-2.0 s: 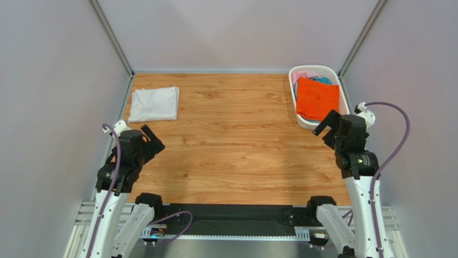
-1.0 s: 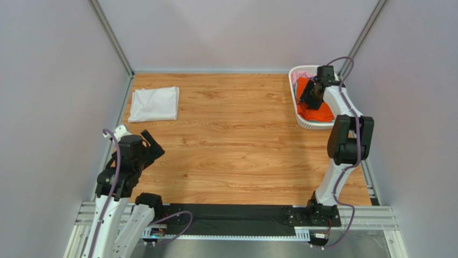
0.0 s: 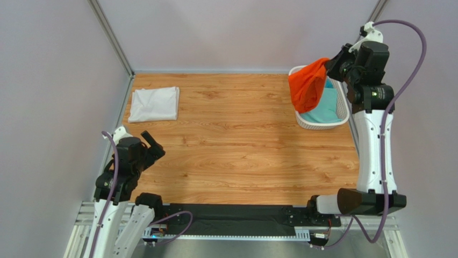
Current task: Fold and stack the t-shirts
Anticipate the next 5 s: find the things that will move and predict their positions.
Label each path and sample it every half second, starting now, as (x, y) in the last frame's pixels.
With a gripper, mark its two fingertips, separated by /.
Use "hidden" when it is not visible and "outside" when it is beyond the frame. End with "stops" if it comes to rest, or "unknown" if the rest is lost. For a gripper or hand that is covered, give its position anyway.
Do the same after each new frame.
orange t-shirt: (308, 84) (251, 107) (235, 150) (236, 153) (236, 153) (236, 153) (235, 154) (235, 155) (238, 151) (236, 148) (227, 107)
robot's left gripper: (143, 159)/(161, 146) (145, 157)/(163, 145) (153, 160)/(170, 148) (179, 178)/(195, 168) (187, 166)/(198, 160) (196, 161)/(196, 161) (194, 161)/(194, 161) (190, 155)/(190, 155) (159, 129)/(159, 129) (118, 117)/(118, 117) (155, 49)/(155, 49)
robot's right gripper: (327, 64)/(327, 64) (266, 58)/(266, 58) (276, 113)/(290, 116) (266, 129)/(287, 130) (242, 144)/(261, 137) (223, 144)/(235, 132) (228, 143)/(230, 141) (242, 126)/(242, 126) (307, 108)/(307, 108) (339, 98)/(339, 98) (299, 58)/(299, 58)

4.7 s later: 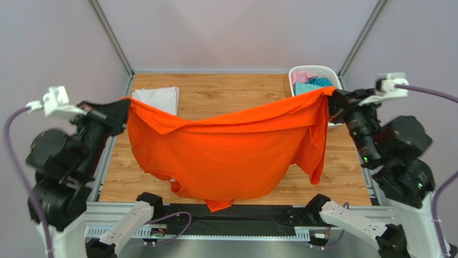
orange t-shirt: (225, 148) (228, 85) (224, 82) (221, 115) (222, 127) (221, 128) (222, 130) (224, 137) stops
folded white t-shirt: (154, 104) (154, 104) (154, 104) (153, 106) (151, 108) (151, 109) (151, 109) (150, 111) stops
robot's left gripper: (129, 97)/(129, 97) (152, 25)/(152, 25) (144, 61)/(144, 61) (164, 162)/(164, 162) (157, 170)/(157, 170) (142, 175)/(153, 155) (167, 159)/(181, 146) (168, 183)/(183, 169) (159, 175)/(173, 159) (177, 142)/(193, 130) (183, 138)/(199, 129)
robot's right gripper: (327, 87)/(327, 87) (300, 42)/(300, 42) (296, 59)/(297, 59) (277, 142)/(278, 142) (280, 154)/(284, 156) (261, 160)/(280, 162) (245, 167)/(264, 167) (258, 180)/(278, 181) (263, 154)/(284, 158) (266, 118)/(284, 122) (261, 113)/(278, 115)

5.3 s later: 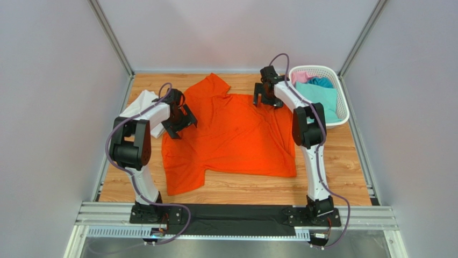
folded white t-shirt: (150, 113) (149, 114) (149, 114) (149, 110) (149, 102) stops
robot's left gripper: (181, 138)/(196, 128) (175, 139)/(191, 128) (168, 127)/(183, 116) (167, 112)/(180, 103) (165, 93)/(176, 82) (172, 81)/(186, 72) (185, 108)/(199, 101) (185, 103)/(200, 96) (177, 104)/(194, 95) (179, 182)/(197, 174) (169, 195)/(185, 184)
robot's right gripper: (259, 106)/(276, 108) (258, 105)/(275, 106) (255, 106)/(274, 106) (256, 107)/(274, 107) (258, 106)/(276, 106) (259, 105)/(278, 106) (260, 112)/(277, 113) (261, 104)/(278, 106) (259, 96)/(279, 96) (275, 133)/(296, 137) (277, 144)/(298, 148)

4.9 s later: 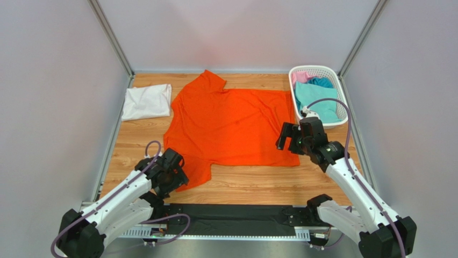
robot's left gripper: (169, 195)/(185, 184) (170, 192)/(182, 183) (172, 190)/(182, 183) (173, 188)/(180, 183) (177, 184)/(177, 184) (179, 176)/(179, 176) (179, 177)/(179, 177) (179, 180)/(179, 180) (175, 184)/(175, 184) (182, 157)/(182, 157) (182, 127)/(182, 127)
robot's right gripper: (277, 143)/(297, 147) (279, 147)/(300, 151) (282, 146)/(303, 150) (285, 144)/(307, 149) (289, 141)/(310, 146) (289, 150)/(309, 157) (291, 160)/(302, 165) (296, 164)/(297, 164) (296, 165)/(296, 165) (295, 152)/(295, 152) (293, 137)/(294, 137)

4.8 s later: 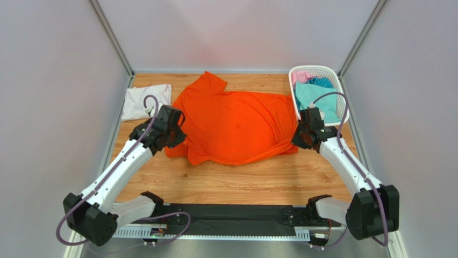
orange t-shirt: (230, 123) (230, 118) (231, 117) (232, 116) (232, 116) (232, 116) (231, 127) (228, 146) stops
robot's left gripper: (182, 138)/(182, 138) (185, 117)/(185, 117) (193, 102)/(193, 102) (191, 97)/(204, 96) (180, 115)/(199, 112) (179, 135)/(196, 130) (174, 147)/(191, 139) (168, 177)/(184, 165) (176, 170)/(193, 160) (192, 167)/(198, 163) (198, 163)/(198, 163)
robot's right gripper: (294, 143)/(294, 143) (295, 130)/(296, 130) (295, 127)/(295, 128) (294, 121)/(302, 124) (275, 124)/(294, 130) (260, 130)/(278, 134) (267, 131)/(285, 137) (271, 157)/(290, 163) (273, 149)/(292, 155) (275, 151)/(294, 156) (276, 152)/(295, 157)

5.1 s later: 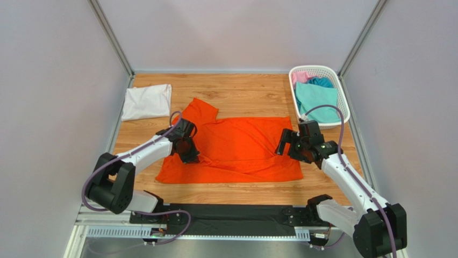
robot's left gripper: (199, 161)/(199, 161) (204, 149)/(204, 149) (213, 149)/(213, 149) (205, 143)/(223, 142) (192, 100)/(210, 96) (192, 98)/(203, 97) (193, 98)/(198, 97) (196, 99)/(196, 99) (196, 105)/(196, 105) (194, 105)/(194, 105) (190, 117)/(190, 117)
robot's right gripper: (276, 152)/(295, 157) (277, 152)/(296, 157) (278, 152)/(298, 157) (278, 150)/(298, 155) (269, 126)/(289, 130) (272, 126)/(292, 130) (272, 124)/(292, 127) (271, 113)/(289, 116) (275, 115)/(286, 117) (280, 121)/(280, 121) (280, 118)/(280, 118)

